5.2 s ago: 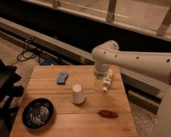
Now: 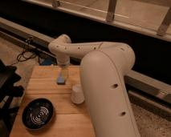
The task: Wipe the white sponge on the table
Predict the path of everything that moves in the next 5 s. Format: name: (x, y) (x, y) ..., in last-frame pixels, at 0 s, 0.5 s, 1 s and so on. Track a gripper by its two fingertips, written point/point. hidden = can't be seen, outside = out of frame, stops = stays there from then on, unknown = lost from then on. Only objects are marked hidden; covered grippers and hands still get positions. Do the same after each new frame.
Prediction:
robot's right gripper: (66, 80)/(65, 65) (65, 81)/(65, 67) (65, 81)/(64, 68) (65, 82)/(64, 69) (65, 82)/(64, 69) (64, 84)/(63, 71) (62, 88)/(61, 75) (61, 89)/(59, 75) (61, 86)/(60, 77) (61, 83)/(61, 78) (62, 82)/(62, 76)

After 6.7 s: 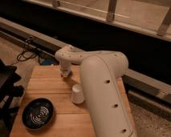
blue-grey sponge: (67, 74) (76, 74) (83, 72) (74, 71) (72, 74) (71, 77) (71, 74) (70, 73) (65, 76) (65, 79) (77, 73)
robot's right gripper: (65, 77)/(65, 74) (75, 76)/(75, 75) (80, 73)/(80, 72) (71, 73)/(71, 73) (61, 79)/(61, 78) (66, 79)/(66, 78) (73, 75)/(73, 74) (65, 73)/(65, 72) (61, 77)/(61, 76) (62, 81)/(62, 80) (75, 75)/(75, 75)

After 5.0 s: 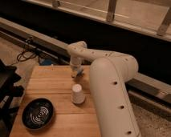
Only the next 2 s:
blue-grey sponge: (77, 73) (81, 70) (71, 71) (61, 74) (63, 76)
robot's right gripper: (75, 75)/(75, 75) (78, 72)/(78, 71) (66, 73)/(66, 72) (56, 76)/(56, 76) (63, 78)/(63, 77)

